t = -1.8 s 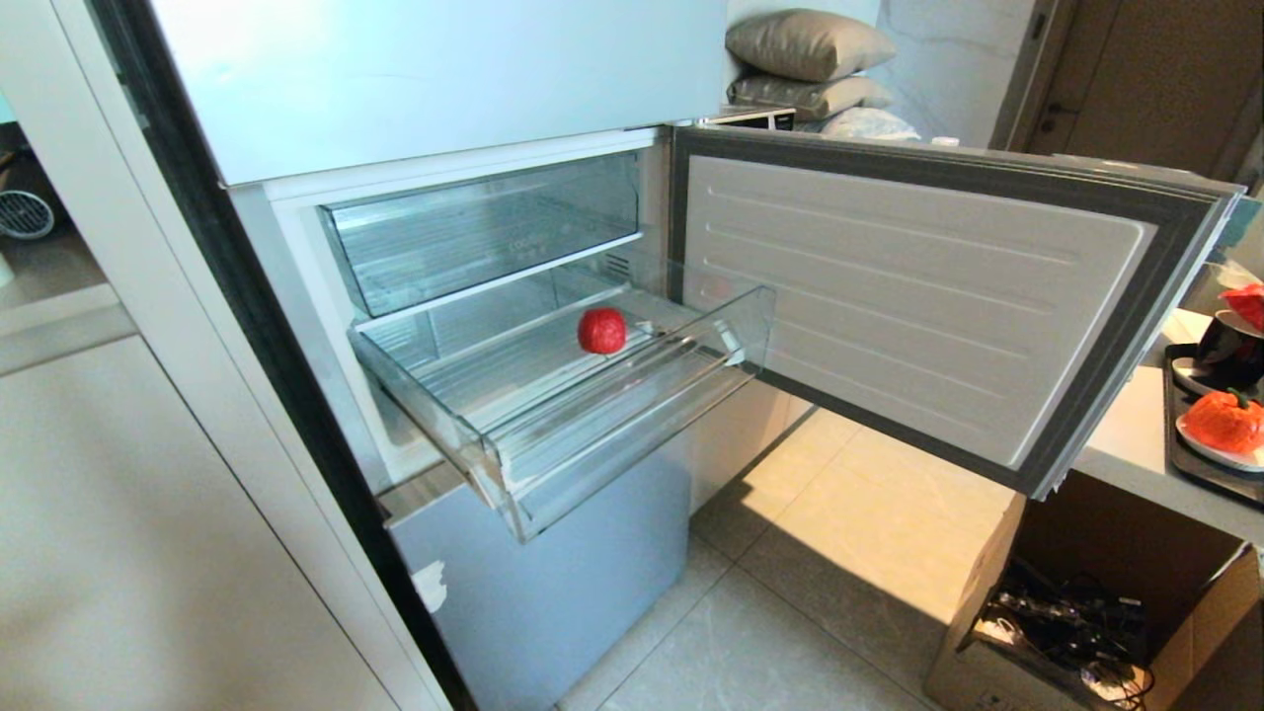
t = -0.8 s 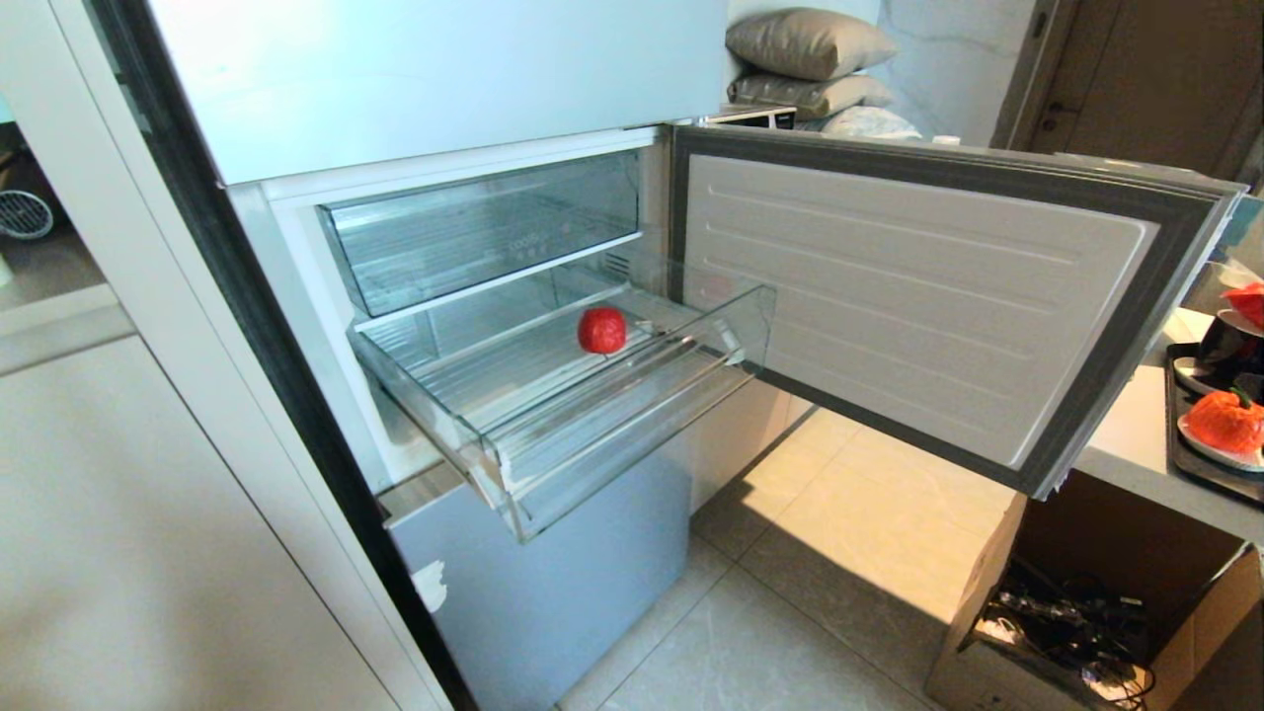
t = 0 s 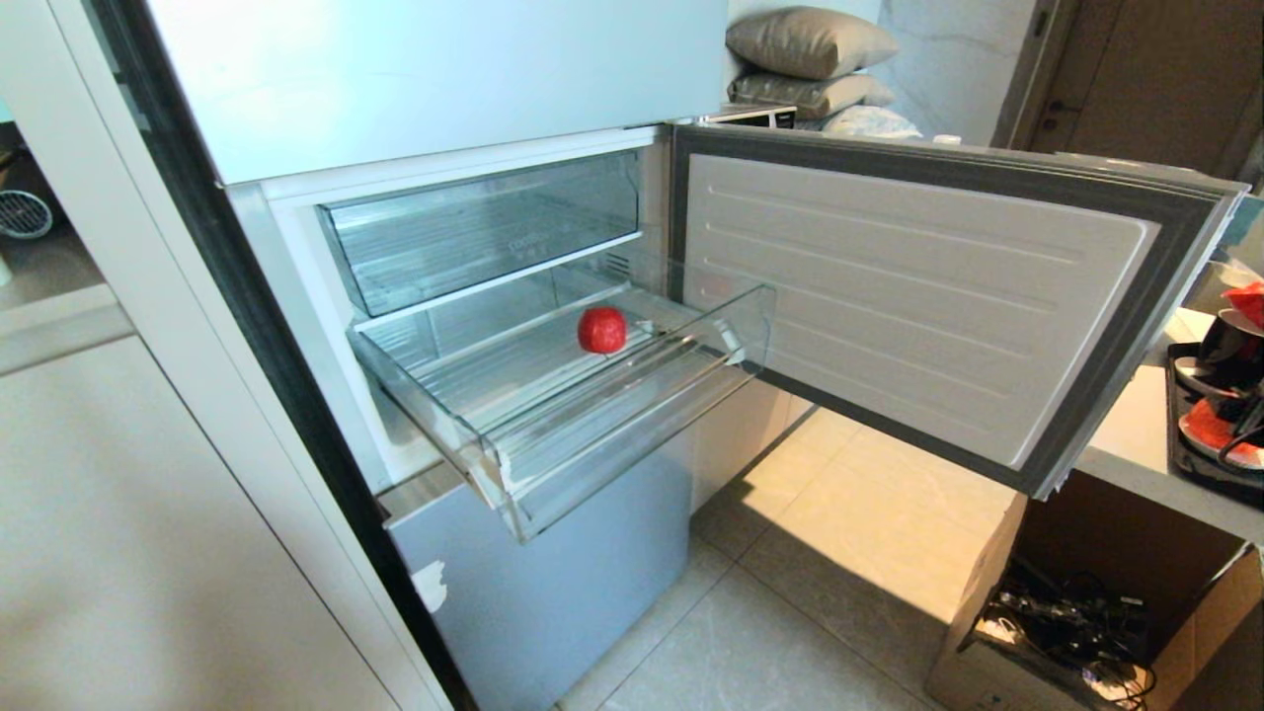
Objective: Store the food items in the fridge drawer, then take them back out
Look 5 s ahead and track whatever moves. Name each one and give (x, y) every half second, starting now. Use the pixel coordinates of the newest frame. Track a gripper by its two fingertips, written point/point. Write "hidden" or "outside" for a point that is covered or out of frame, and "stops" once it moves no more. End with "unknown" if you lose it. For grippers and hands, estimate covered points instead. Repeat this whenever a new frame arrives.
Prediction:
small orange pumpkin: (1225, 423) (1225, 423) (1225, 423) (1221, 418) (1246, 397) hidden hidden hidden hidden hidden hidden
red apple: (602, 330) (602, 330) (602, 330) (602, 330) (602, 330) (602, 330) (602, 330) (602, 330) (604, 331) (688, 330) (840, 343)
clear plastic fridge drawer: (567, 383) (567, 383) (567, 383) (567, 383) (567, 383) (567, 383) (567, 383) (567, 383) (570, 383) (664, 380) (830, 388)
silver fridge door: (934, 298) (934, 298) (934, 298) (934, 298) (934, 298) (934, 298) (934, 298) (934, 298) (937, 300) (1028, 316) (1170, 342)
robot's right gripper: (1200, 383)/outside (1191, 380)/outside (1173, 379)/outside (1184, 388)/(1243, 407) (1214, 366)/outside outside (1250, 532)/outside outside outside stops

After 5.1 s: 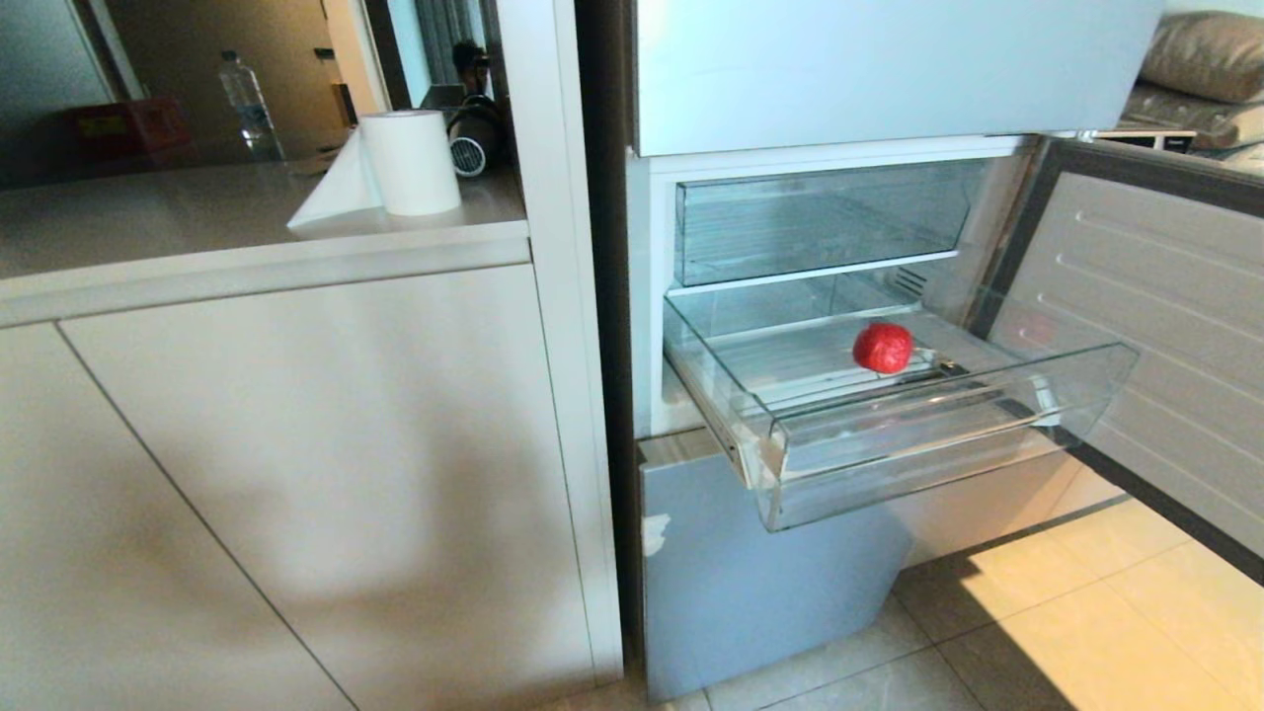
small orange pumpkin: hidden hidden hidden (985, 324) (872, 327) (836, 367) (843, 387) (843, 387) (843, 387) (842, 386) (826, 371)
robot's right gripper: outside outside (1193, 472)/(1254, 471) (941, 292)/(989, 300) (834, 306)/(874, 311) (802, 330)/(850, 335) (825, 293)/(873, 298) (924, 344)/(926, 345) (993, 442)/(995, 442) (957, 472)/(959, 472) (893, 440)/(895, 440)

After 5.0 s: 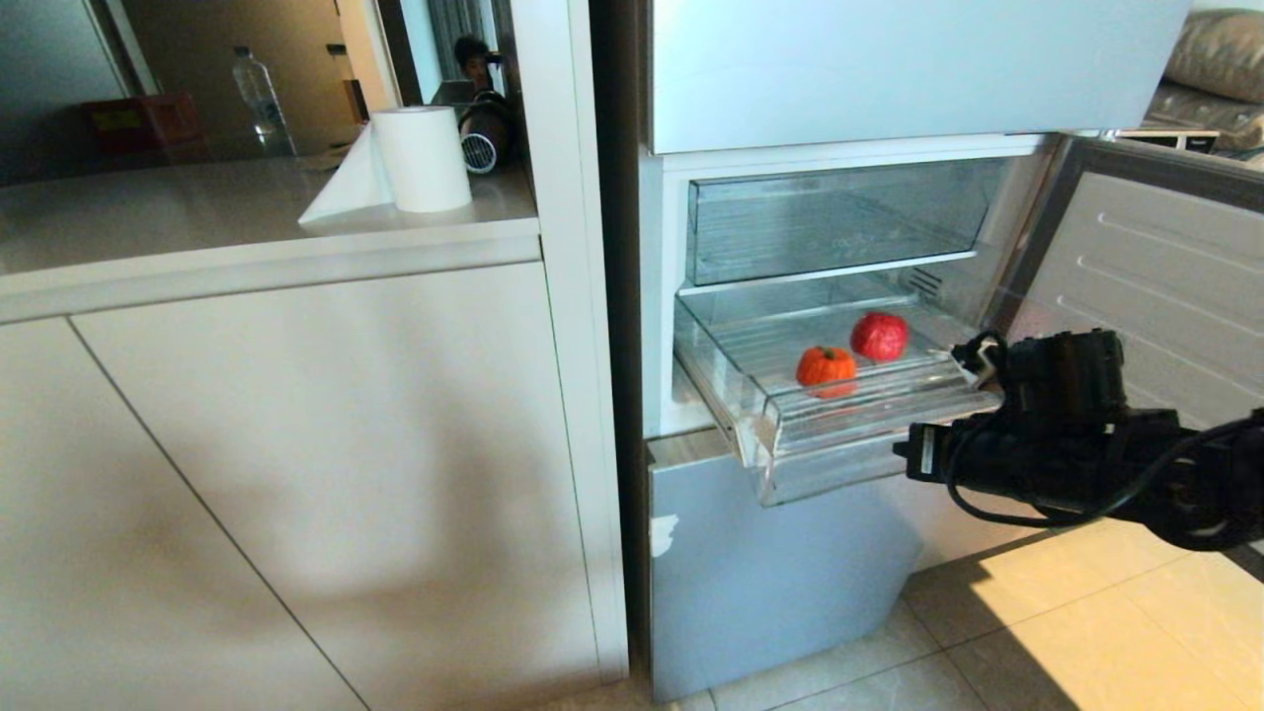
small orange pumpkin: (826, 371) (793, 342) (761, 312) (756, 308) (756, 308) (756, 308) (722, 308) (659, 308) (600, 309) (554, 312) (545, 312)
red apple: (879, 338) (843, 315) (807, 291) (802, 288) (802, 288) (802, 288) (767, 287) (702, 284) (642, 283) (597, 284) (589, 284)
clear plastic fridge drawer: (865, 379) (842, 353) (819, 327) (816, 324) (816, 324) (816, 324) (777, 322) (706, 319) (641, 317) (594, 319) (585, 320)
silver fridge door: (1223, 354) (1223, 354) (1223, 354) (1223, 354) (1223, 354) (1223, 354) (1190, 348) (1129, 337) (1071, 327) (1023, 314) (1013, 312)
robot's right gripper: (893, 440)/(895, 440) (837, 368)/(838, 369) (846, 368)/(847, 369) (923, 383)/(924, 383) (1169, 468)/(1171, 468) outside outside outside outside outside outside

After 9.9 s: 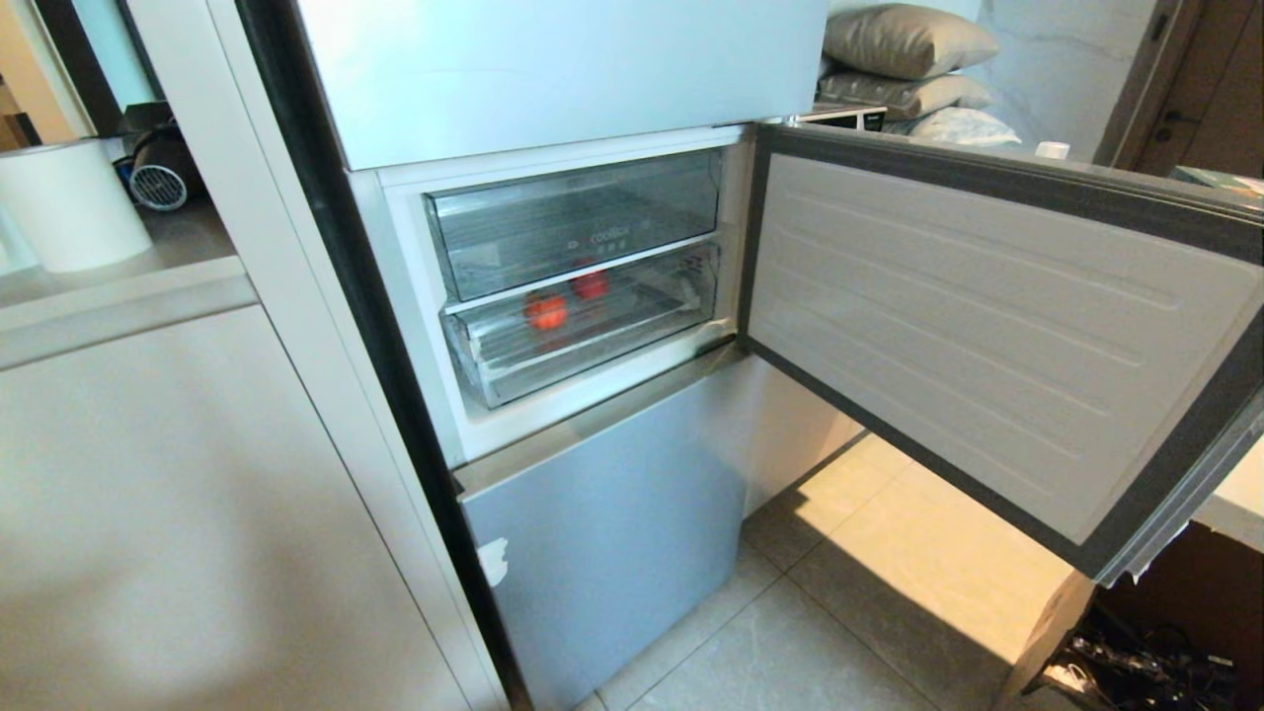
silver fridge door: (1009, 328) (998, 345) (974, 359) (876, 368) (664, 348) (597, 314) (585, 300) stops
robot's right gripper: outside outside (1130, 341)/(1129, 344) (907, 313)/(908, 315) (702, 289)/(703, 290) (663, 336)/(664, 337) (808, 366)/(809, 367) (1172, 519)/(1174, 519) outside outside outside

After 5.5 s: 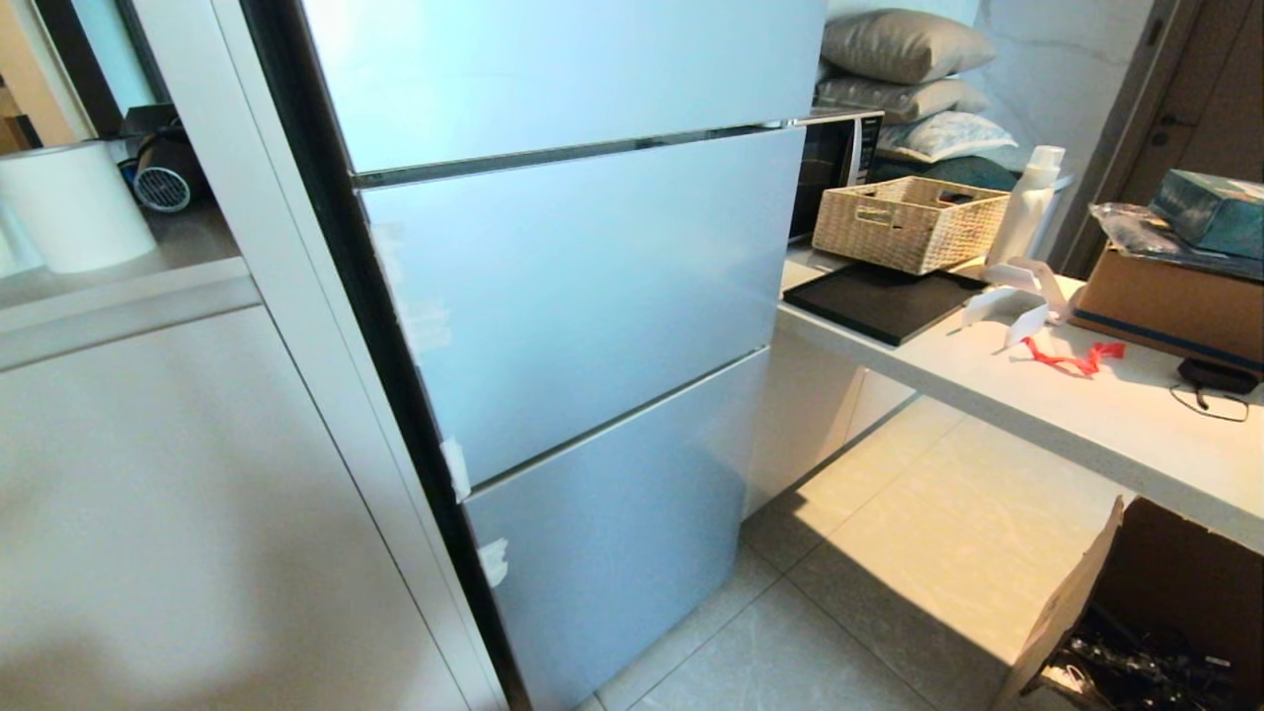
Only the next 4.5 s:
silver fridge door: (585, 304) (585, 304) (585, 304) (585, 304) (585, 304) (585, 304) (588, 305) (591, 306) (594, 311) (613, 329)
robot's left gripper: outside (150, 410)/(151, 406) (294, 301)/(294, 298) (330, 269)/(331, 266) (356, 266)/(357, 262) (377, 269)/(377, 266) (382, 275)/(383, 272) (401, 284)/(402, 281) (426, 303)/(427, 300) (466, 332)/(468, 328)

